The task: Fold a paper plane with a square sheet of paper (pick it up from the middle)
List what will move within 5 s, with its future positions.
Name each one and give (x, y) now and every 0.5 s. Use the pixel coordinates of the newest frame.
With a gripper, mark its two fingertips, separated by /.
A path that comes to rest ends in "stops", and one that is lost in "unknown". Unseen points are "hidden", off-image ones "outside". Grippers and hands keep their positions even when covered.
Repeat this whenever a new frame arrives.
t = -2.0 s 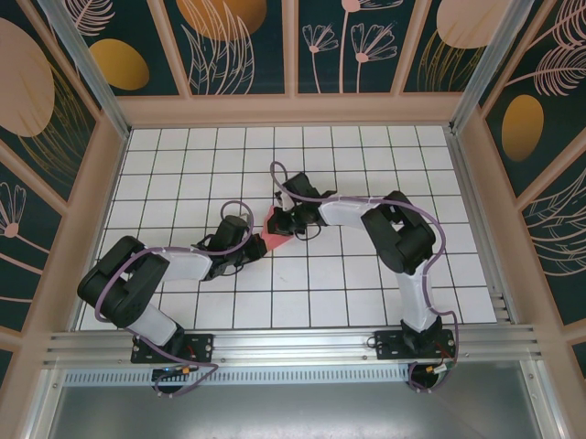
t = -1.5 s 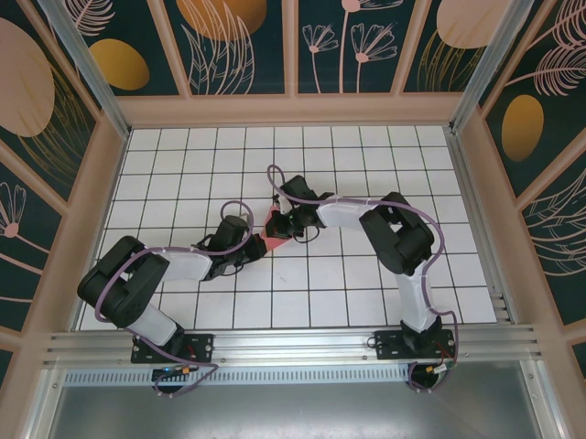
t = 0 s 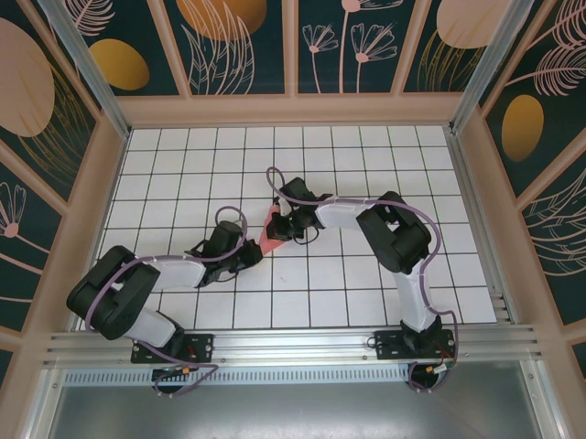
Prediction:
pink paper sheet: (276, 230) (276, 230) (276, 230) (276, 230) (276, 230) (275, 229) (275, 228) (285, 214) (290, 208) (277, 239) (273, 247)
robot's left gripper: (260, 254)/(261, 254) (255, 254)/(255, 254) (262, 246)/(262, 246) (260, 250)/(260, 250) (260, 250)/(260, 250) (261, 250)/(261, 250) (262, 251)/(262, 251) (263, 252)/(263, 252) (261, 254)/(261, 254) (269, 231)/(272, 230) (269, 245)/(269, 245)
robot's right gripper: (269, 237)/(270, 237) (269, 237)/(270, 237) (269, 237)/(270, 237) (268, 234)/(269, 234) (267, 240)/(268, 240) (266, 241)/(267, 241) (275, 222)/(276, 222) (286, 204)/(287, 204) (300, 190)/(300, 190) (281, 225)/(282, 225) (281, 227)/(281, 227)

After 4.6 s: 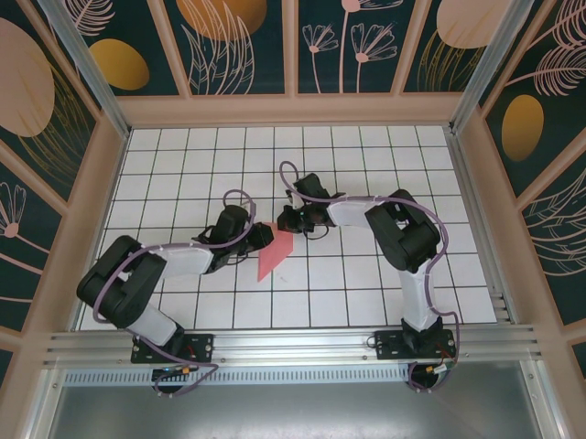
pink paper sheet: (274, 247) (273, 246) (273, 246) (273, 246) (272, 247) (275, 236) (279, 223) (283, 209) (280, 202) stops
robot's left gripper: (270, 234)/(272, 233) (269, 245)/(269, 245) (267, 245)/(271, 244) (250, 244)/(261, 238) (249, 250)/(259, 244) (251, 251)/(260, 245) (251, 251)/(260, 245) (249, 236)/(265, 225) (266, 223)/(273, 213) (269, 220)/(272, 215) (270, 218)/(271, 217)
robot's right gripper: (279, 227)/(280, 227) (283, 225)/(284, 225) (294, 207)/(298, 208) (279, 228)/(291, 231) (274, 234)/(284, 237) (268, 235)/(276, 237) (269, 236)/(269, 236) (281, 202)/(282, 202) (279, 191)/(279, 192) (278, 190)/(278, 190) (280, 193)/(282, 196)

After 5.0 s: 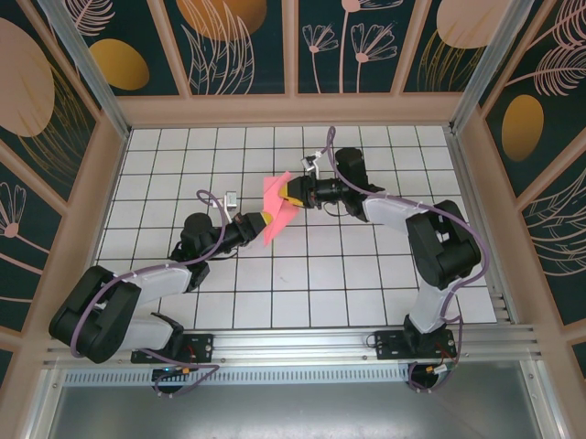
pink paper sheet: (279, 204) (246, 192) hidden hidden (243, 219) (247, 219) (257, 221) (267, 225) (271, 227) stops
robot's left gripper: (270, 218)/(271, 217) (245, 204)/(245, 204) (230, 216)/(230, 216) (244, 227)/(255, 228) (216, 224)/(243, 215) (201, 241)/(225, 226) (209, 237)/(232, 222) (231, 241)/(245, 230) (244, 246)/(256, 236) (249, 244)/(260, 235) (255, 241)/(265, 232)
robot's right gripper: (280, 193)/(283, 196) (308, 179)/(323, 186) (324, 187)/(343, 195) (326, 188)/(345, 196) (277, 205)/(288, 206) (242, 227)/(247, 226) (250, 230)/(254, 229) (277, 240)/(280, 239) (276, 234)/(279, 234) (277, 232)/(279, 232) (283, 234)/(286, 234)

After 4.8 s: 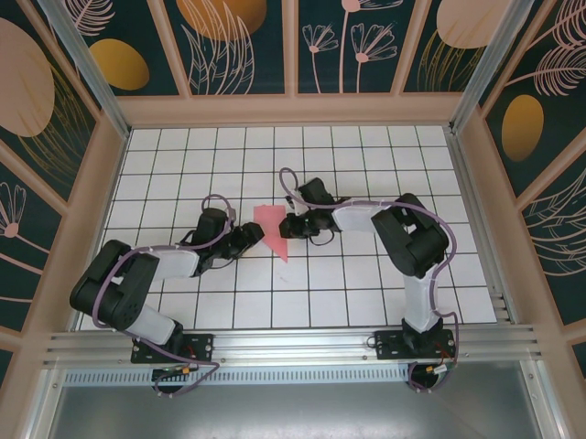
robot's left gripper: (253, 243)/(263, 234) (259, 237)/(267, 230) (263, 235)/(264, 234) (260, 227)/(260, 227) (259, 227)/(259, 227) (259, 227)/(259, 227) (259, 227)/(259, 227) (245, 222)/(254, 212) (246, 222)/(254, 215) (255, 230)/(261, 226) (263, 225)/(268, 221)
robot's right gripper: (281, 233)/(284, 233) (283, 234)/(286, 234) (282, 232)/(287, 232) (281, 222)/(295, 215) (270, 244)/(281, 231) (267, 236)/(273, 228) (267, 235)/(269, 233) (270, 235)/(270, 235) (277, 236)/(278, 236) stops

